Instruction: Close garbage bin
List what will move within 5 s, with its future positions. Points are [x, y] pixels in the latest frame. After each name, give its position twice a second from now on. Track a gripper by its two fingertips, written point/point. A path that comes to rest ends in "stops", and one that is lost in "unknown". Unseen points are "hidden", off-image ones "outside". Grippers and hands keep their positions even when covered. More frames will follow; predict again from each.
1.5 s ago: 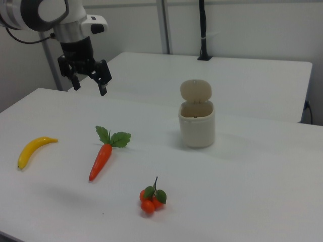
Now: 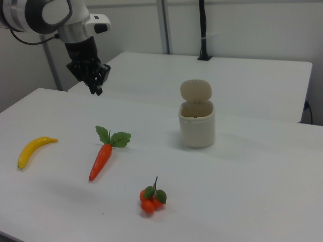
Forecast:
cream garbage bin lid: [196, 91] [196, 91] [196, 91] [196, 91] [196, 91] [196, 91] [196, 91] [196, 91] [196, 92] [196, 93] [196, 99]
gripper: [101, 93]/[94, 92] [98, 92]/[98, 92] [106, 85]/[106, 85] [130, 74]/[130, 74] [145, 62]/[145, 62] [167, 64]/[167, 64] [182, 66]/[182, 66] [190, 72]/[189, 72] [193, 76]/[193, 76] [198, 81]/[197, 81] [199, 94]/[198, 94]

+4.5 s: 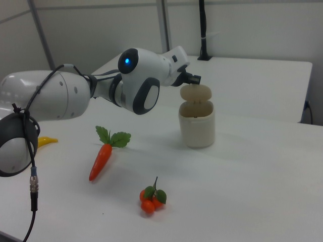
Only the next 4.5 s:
cream garbage bin lid: [196, 93] [196, 99] [196, 104] [197, 107] stops
gripper: [198, 81]/[197, 81] [199, 94]/[198, 94] [197, 104]/[197, 103] [196, 111]/[195, 111] [196, 112]/[195, 112] [197, 108]/[196, 107] [187, 93]/[184, 93] [160, 97]/[147, 89] [121, 92]/[106, 81] [88, 92]/[73, 83]

